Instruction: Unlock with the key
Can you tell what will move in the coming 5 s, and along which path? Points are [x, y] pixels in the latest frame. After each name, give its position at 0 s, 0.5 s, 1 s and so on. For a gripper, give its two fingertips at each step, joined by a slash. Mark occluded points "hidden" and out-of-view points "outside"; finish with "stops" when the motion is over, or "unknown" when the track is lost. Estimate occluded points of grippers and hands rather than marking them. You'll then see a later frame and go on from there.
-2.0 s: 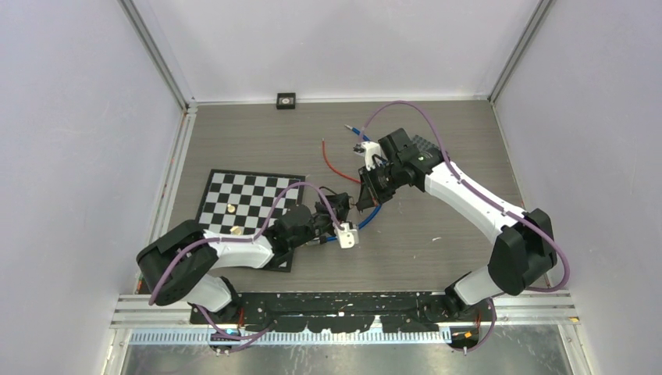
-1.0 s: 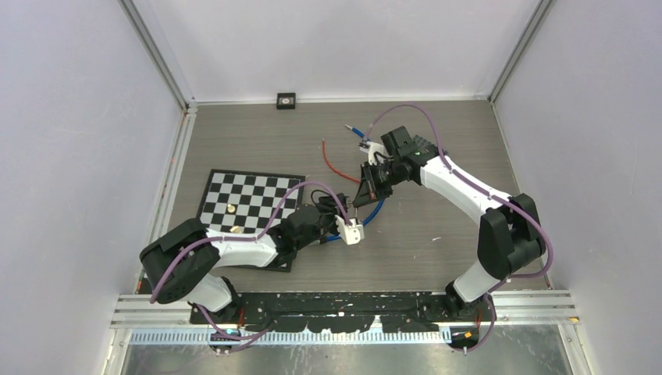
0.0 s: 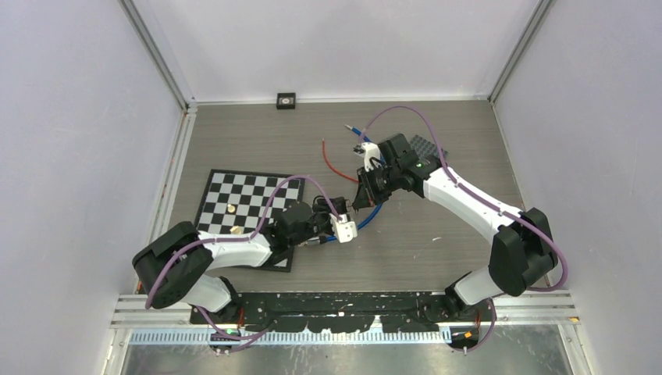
robot's right gripper: [356, 205]/[356, 205] [353, 205]/[353, 205] [352, 202]/[352, 202] [349, 202]/[349, 202] [347, 203]/[348, 203] [348, 208]/[348, 208] [344, 199]/[344, 199] [344, 205]/[344, 205] [342, 210]/[342, 210] [341, 204]/[347, 204] [349, 191]/[356, 189]

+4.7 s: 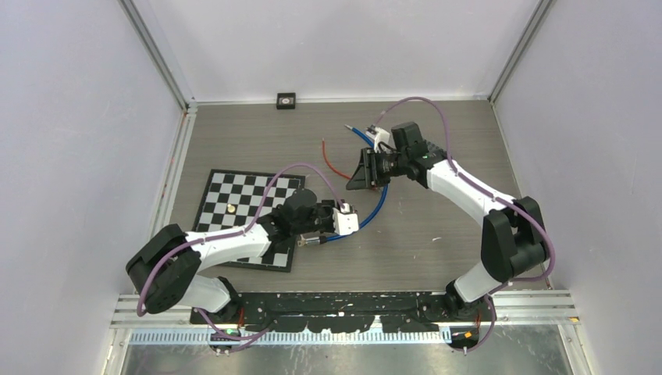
black cable padlock: [328, 207] [329, 204] [331, 201] [331, 200] [333, 199] [337, 199] [336, 198] [333, 196] [337, 213] [339, 225] [339, 234]
small silver key: hidden hidden [353, 202] [353, 200] [354, 198] [355, 196] [354, 194] [352, 192] [353, 208] [354, 217] [354, 224]
robot's left gripper: [347, 205]/[349, 216] [348, 204]/[350, 215] [348, 199]/[350, 210] [346, 199]/[349, 209] [344, 204]/[346, 215] [339, 204]/[341, 214] [338, 202]/[341, 212] [339, 202]/[342, 212] [349, 205]/[351, 216] [355, 216]/[354, 226] [354, 225]/[352, 235]
robot's right gripper: [347, 188]/[354, 187] [354, 201]/[360, 198] [354, 206]/[358, 205] [354, 204]/[354, 204] [350, 208]/[350, 208] [346, 209]/[346, 209] [345, 206]/[345, 206] [345, 204]/[345, 204] [359, 192]/[364, 186] [360, 219]/[361, 207] [356, 233]/[354, 219]

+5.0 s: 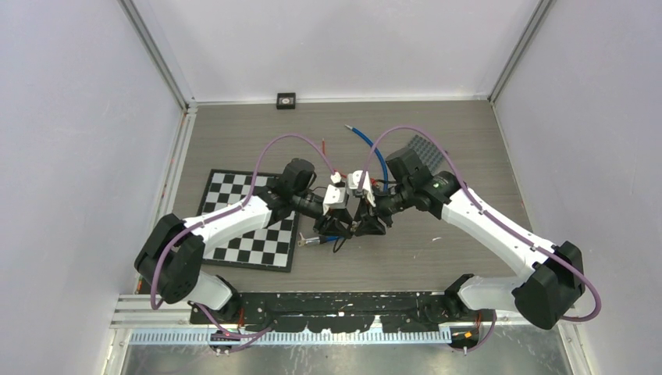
black cable padlock: [339, 235] [339, 236] [341, 232] [342, 227] [347, 224] [351, 222] [350, 219] [350, 223] [350, 229] [348, 230] [342, 217]
small silver key: [354, 225] [352, 226] [350, 218] [352, 212] [358, 211] [362, 210] [361, 209] [361, 212] [361, 217] [357, 215] [352, 203]
robot's left gripper: [354, 225]/[352, 235] [354, 227]/[351, 237] [352, 218]/[351, 228] [347, 207]/[348, 209] [347, 198]/[351, 214] [349, 193]/[353, 217] [359, 204]/[361, 213] [360, 210]/[361, 216] [362, 215]/[362, 220] [360, 220]/[360, 224] [352, 205]/[353, 209]
robot's right gripper: [355, 233]/[354, 220] [353, 228]/[353, 225] [350, 217]/[351, 217] [349, 206]/[349, 205] [354, 204]/[355, 203] [359, 203]/[359, 203] [358, 202]/[358, 202] [358, 202]/[358, 202] [359, 208]/[359, 207] [357, 213]/[357, 212] [352, 205]/[356, 197]

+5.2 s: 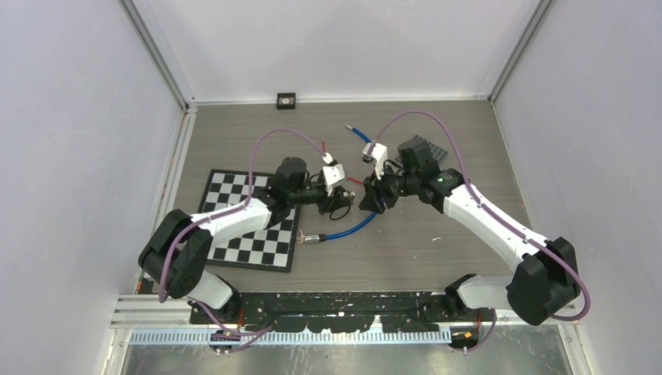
black cable padlock: [339, 206] [339, 203] [344, 191] [345, 189] [344, 189] [334, 189] [336, 193] [338, 197] [339, 202] stops
small silver key: [351, 195] hidden [363, 187] [364, 185] hidden hidden hidden [361, 200] [361, 200] hidden hidden
robot's left gripper: [350, 196]/[352, 202] [350, 201]/[352, 207] [347, 192]/[348, 198] [345, 183]/[347, 189] [343, 183]/[345, 188] [345, 181]/[348, 194] [341, 181]/[348, 208] [349, 181]/[353, 211] [357, 194]/[357, 210] stops
robot's right gripper: [360, 207]/[366, 196] [361, 192]/[367, 187] [354, 192]/[361, 191] [350, 190]/[354, 190] [349, 189]/[350, 189] [354, 189]/[354, 190] [362, 190]/[362, 190] [363, 197]/[363, 197] [362, 201]/[362, 200] [361, 202]/[364, 200] [365, 201]/[367, 200]

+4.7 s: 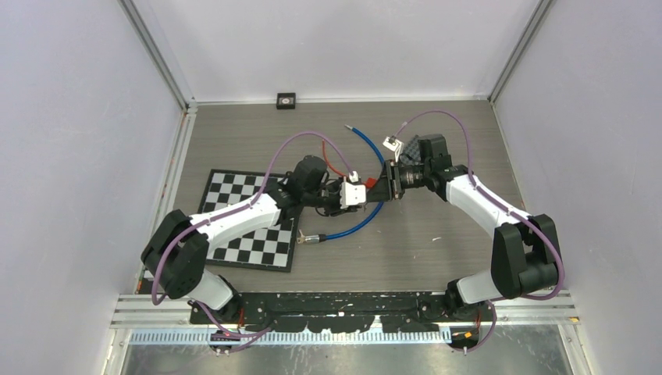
black cable padlock: [337, 204] [336, 204] [338, 202] [349, 193] [350, 194] [347, 191] [334, 194] [335, 202] [336, 210] [337, 214] [337, 218]
robot's left gripper: [356, 198]/[357, 208] [354, 196]/[355, 206] [354, 196]/[355, 207] [353, 195]/[355, 205] [351, 205]/[354, 215] [343, 193]/[347, 203] [338, 185]/[341, 194] [346, 186]/[349, 196] [355, 204]/[357, 214] [358, 216]/[358, 225] [357, 214]/[357, 223]
robot's right gripper: [363, 199]/[366, 198] [365, 201]/[367, 201] [363, 199]/[363, 199] [362, 197]/[362, 197] [359, 205]/[359, 205] [352, 196]/[352, 196] [347, 191]/[347, 191] [364, 177]/[368, 178] [372, 201]/[375, 193] [362, 219]/[363, 208] [361, 213]/[361, 212]

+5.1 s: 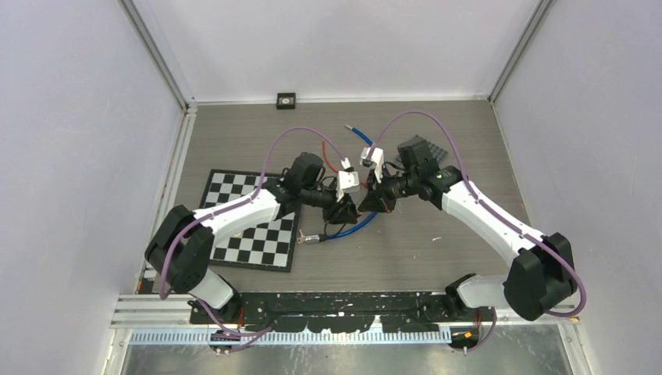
black cable padlock: [337, 220] [331, 205] [331, 203] [332, 204] [332, 203] [338, 195] [340, 192] [340, 193] [341, 190] [347, 187] [346, 192]
small silver key: [359, 212] [353, 195] [353, 191] [356, 193] [358, 196] [361, 191] hidden hidden [360, 185] hidden [370, 189]
robot's left gripper: [355, 210]/[356, 219] [347, 189]/[351, 198] [347, 189]/[350, 198] [349, 191]/[352, 200] [347, 190]/[351, 199] [346, 182]/[355, 208] [358, 186]/[360, 195] [356, 190]/[357, 212] [352, 184]/[356, 212] [359, 195]/[359, 196] [348, 186]/[354, 215]
robot's right gripper: [360, 209]/[360, 208] [360, 192]/[366, 188] [356, 189]/[364, 188] [349, 190]/[357, 189] [343, 196]/[345, 196] [356, 187]/[358, 187] [356, 189]/[358, 188] [360, 191]/[362, 192] [364, 184]/[367, 184] [365, 184]/[367, 185] [370, 185]/[373, 185]

